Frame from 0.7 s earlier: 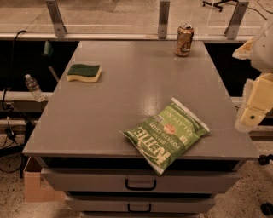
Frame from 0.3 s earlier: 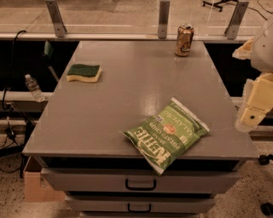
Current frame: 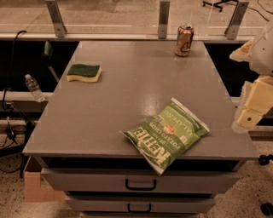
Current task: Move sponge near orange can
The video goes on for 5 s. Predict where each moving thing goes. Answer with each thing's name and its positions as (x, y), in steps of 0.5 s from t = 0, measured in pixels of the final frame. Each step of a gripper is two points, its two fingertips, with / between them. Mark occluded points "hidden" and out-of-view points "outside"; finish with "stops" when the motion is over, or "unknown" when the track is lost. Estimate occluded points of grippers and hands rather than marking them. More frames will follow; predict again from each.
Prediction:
green and yellow sponge: (84, 73) (84, 73) (84, 73) (84, 73) (84, 73) (84, 73) (84, 73) (86, 73) (89, 72) (100, 68) (133, 61)
robot gripper with yellow fingers: (239, 129)/(232, 57) (199, 113)/(197, 49) (169, 98)/(171, 40) (144, 89)/(151, 34) (119, 87)/(132, 37) (89, 87)/(105, 43) (78, 87)/(96, 50) (78, 85)/(95, 56) (86, 80)/(98, 62) (102, 75)/(110, 63) (134, 69)/(143, 57)

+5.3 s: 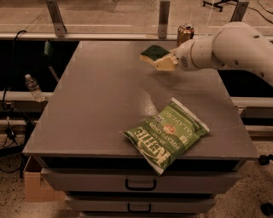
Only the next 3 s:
green and yellow sponge: (156, 56) (170, 56) (179, 60) (183, 62) stops
robot gripper with yellow fingers: (156, 66)/(167, 53) (170, 65)/(180, 53) (179, 68)/(189, 57) (183, 70)/(192, 59) (184, 70)/(194, 59) (179, 72)/(204, 53) (181, 73)/(212, 51)

